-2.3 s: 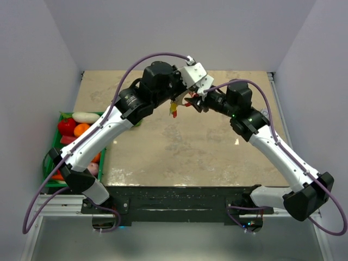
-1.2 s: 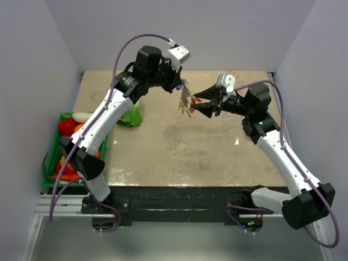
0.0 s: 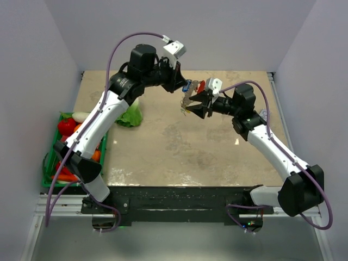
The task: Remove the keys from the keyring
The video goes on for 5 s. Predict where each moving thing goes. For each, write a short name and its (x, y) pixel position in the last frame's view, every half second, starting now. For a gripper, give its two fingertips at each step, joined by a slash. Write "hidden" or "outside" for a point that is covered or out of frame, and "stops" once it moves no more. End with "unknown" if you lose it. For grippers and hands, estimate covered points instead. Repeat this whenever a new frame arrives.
metal keyring holder with red handle and tagged keys: (191, 95) (186, 101) (184, 102) (187, 102) (185, 102) (185, 103) (185, 103) (185, 101) (185, 100) (182, 100) (182, 100)
robot's right gripper: (186, 107)/(189, 99) (183, 102)/(186, 94) (185, 102)/(187, 94) (185, 98)/(188, 89) (186, 97)/(189, 88) (187, 93)/(189, 89) (188, 90)/(189, 89) (189, 89)/(189, 89) (191, 88)/(191, 88) (185, 99)/(186, 95) (180, 100)/(182, 95)

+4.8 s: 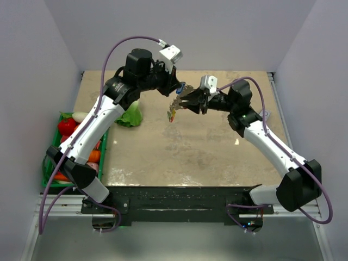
metal keyring holder with red handle and tagged keys: (181, 101) (182, 100) (184, 99) (181, 115) (181, 128) (187, 137) stops
key with blue tag: (181, 88) (181, 88) (180, 93) (178, 100) (178, 101) (173, 104) (161, 110) (155, 104) (152, 99) stops
robot's left gripper: (181, 84)/(181, 84) (181, 85)/(181, 85) (181, 88)/(181, 88) (178, 96)/(178, 96) (180, 97)/(180, 97) (172, 101)/(172, 101) (162, 108)/(162, 108) (155, 101)/(155, 101) (149, 93)/(159, 100) (146, 81)/(160, 92) (120, 103)/(137, 117)
robot's right gripper: (180, 103)/(181, 98) (181, 97)/(183, 92) (183, 94)/(185, 89) (182, 95)/(185, 90) (182, 103)/(183, 98) (203, 105)/(210, 94) (207, 123)/(214, 109) (211, 122)/(221, 109) (217, 119)/(229, 106) (229, 111)/(247, 98) (261, 119)/(288, 118)

